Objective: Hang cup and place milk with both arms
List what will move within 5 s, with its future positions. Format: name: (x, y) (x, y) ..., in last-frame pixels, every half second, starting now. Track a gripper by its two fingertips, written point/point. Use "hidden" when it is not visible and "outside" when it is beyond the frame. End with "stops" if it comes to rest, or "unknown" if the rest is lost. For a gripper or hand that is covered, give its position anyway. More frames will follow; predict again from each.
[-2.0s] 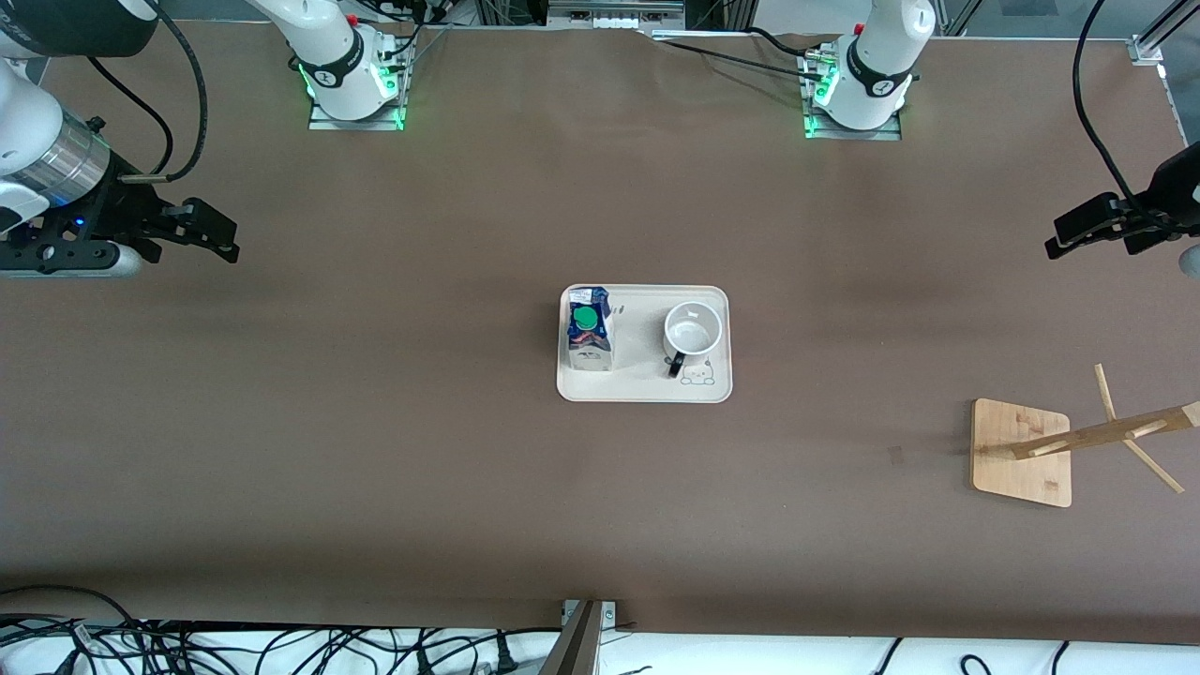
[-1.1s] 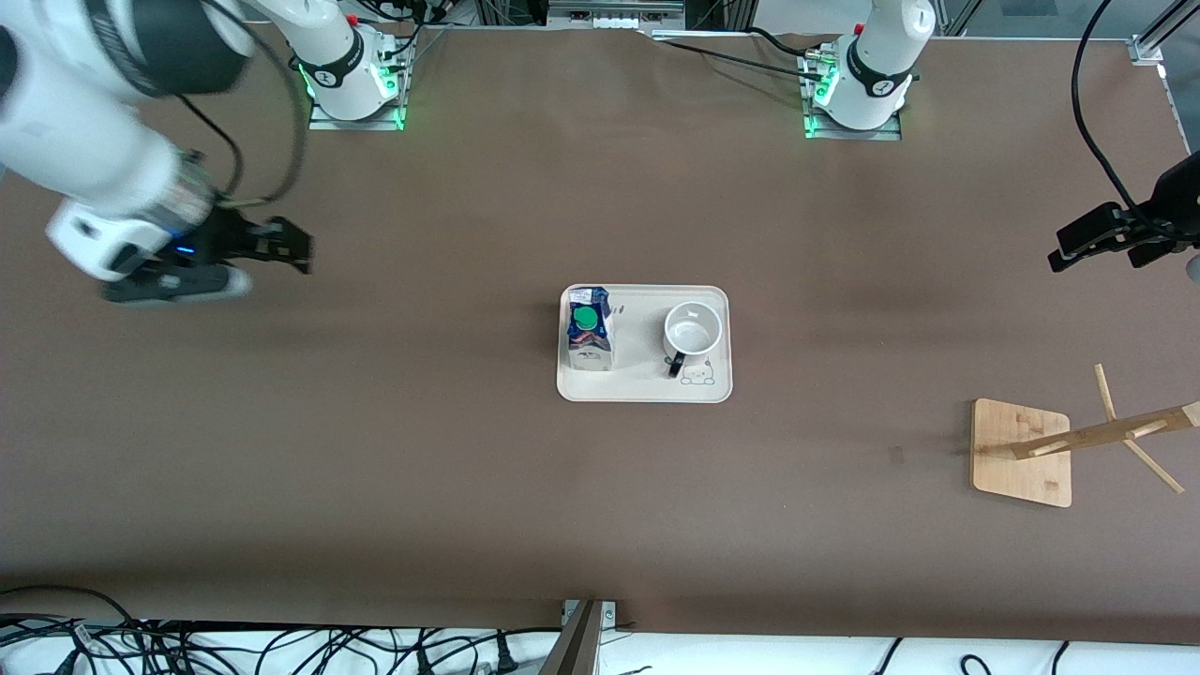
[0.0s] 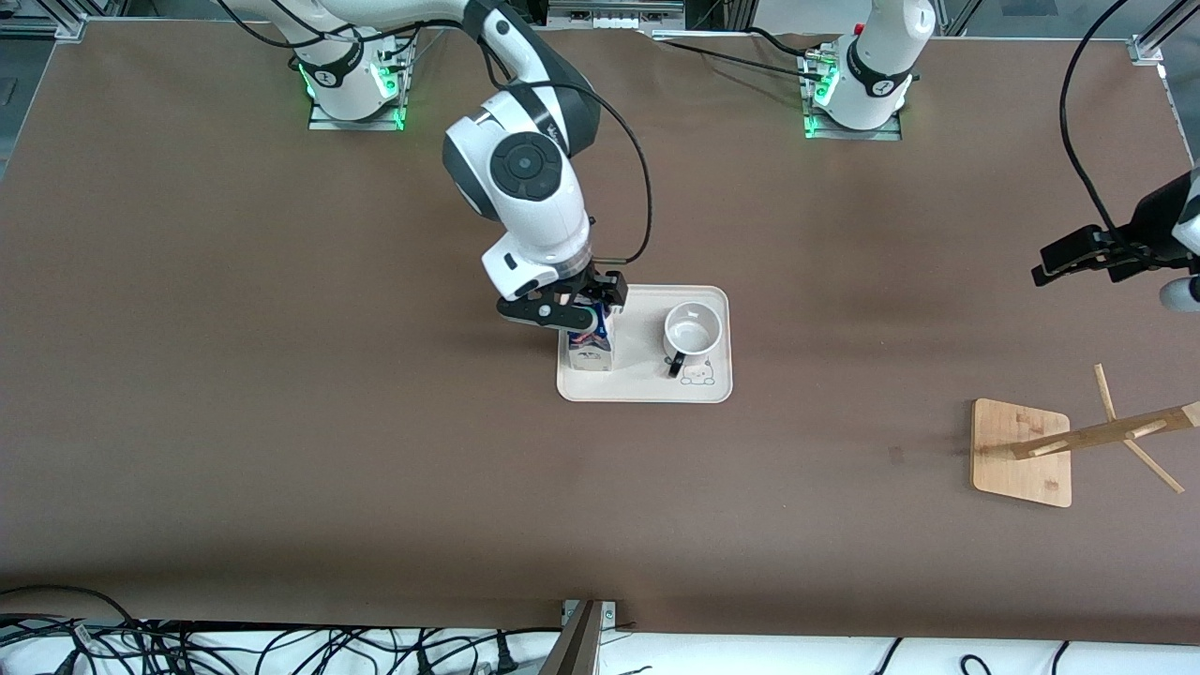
blue and white milk carton: (589, 328) (589, 328) (563, 334) (424, 358) (339, 356) (341, 347) stops
robot's left gripper: (1038, 279)/(1109, 276) (1033, 279)/(1106, 276) (1032, 278)/(1109, 277) (966, 279)/(1042, 285) (823, 289)/(886, 309) (703, 282)/(754, 311) (656, 303)/(702, 332) (635, 293)/(681, 314) (640, 297)/(686, 316) (646, 307)/(681, 322) (663, 317)/(666, 318)
robot's right gripper: (550, 296)/(605, 306) (565, 310)/(609, 318) (556, 318)/(574, 322) (402, 344)/(423, 345) (312, 353)/(332, 353) (307, 349)/(348, 349) (287, 350)/(341, 349) (193, 313)/(261, 310) (129, 278)/(204, 278) stops

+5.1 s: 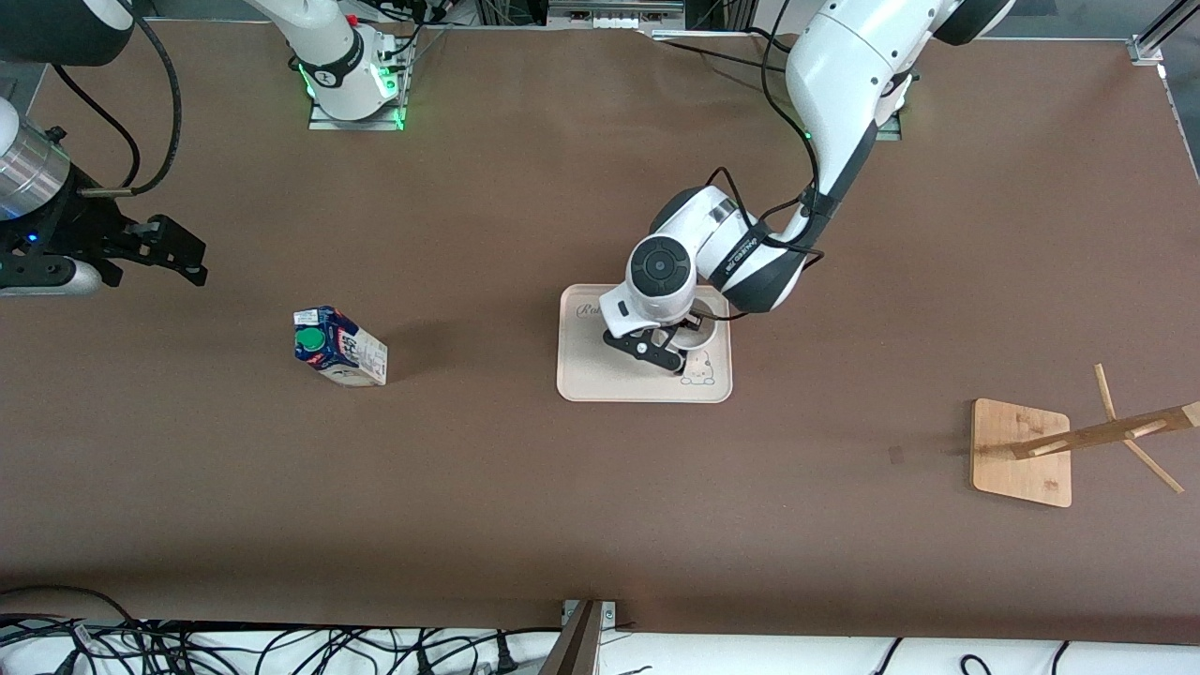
white smiley mug with black handle: (688, 328) (692, 334) (792, 341) (926, 382) (1038, 405) (1085, 401) (1086, 405) (1092, 415) (1098, 426) stops
robot's left gripper: (662, 318)/(665, 319) (657, 321)/(660, 322) (745, 328)/(749, 329) (929, 378)/(934, 379) (1008, 387)/(1013, 387) (1054, 395)/(1058, 394) (1069, 396)/(1072, 395) (1102, 390)/(1110, 390) (1086, 370)/(1134, 375) (1096, 285)/(1170, 297) (1083, 273)/(1162, 284)

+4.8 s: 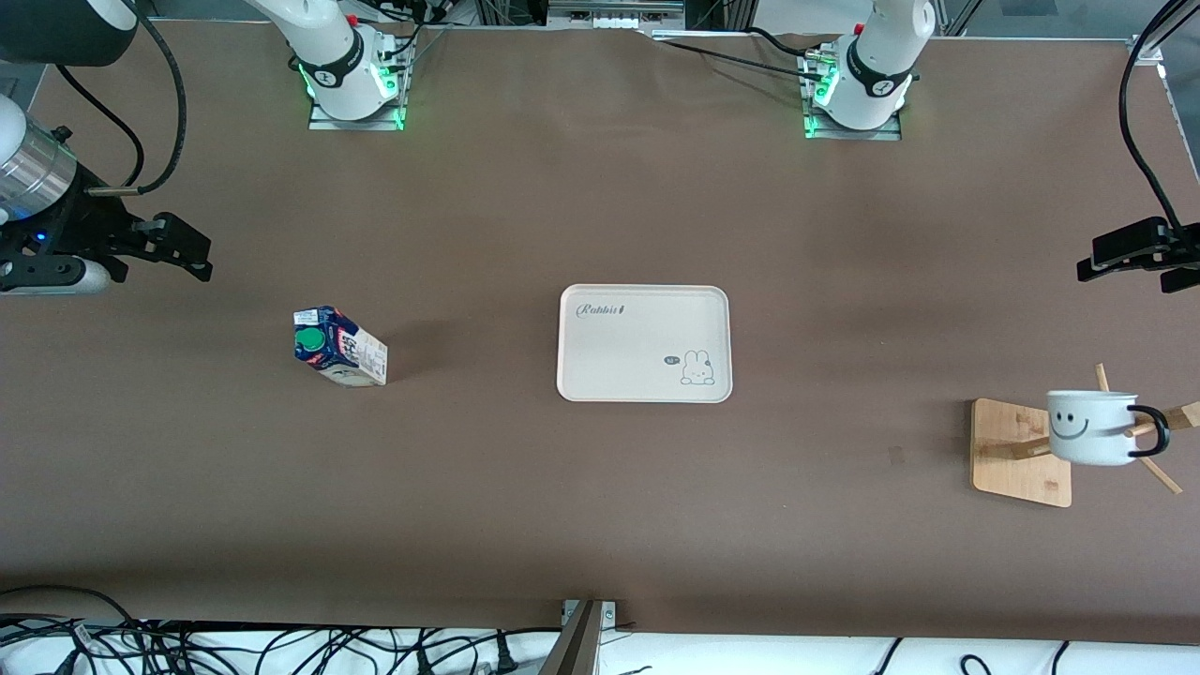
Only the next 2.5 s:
robot's left gripper: (1081, 274)/(1160, 284) (1073, 270)/(1151, 282) (1037, 242)/(1120, 261) (1051, 257)/(1131, 265) (1072, 251)/(1151, 263) (1070, 248)/(1150, 261)

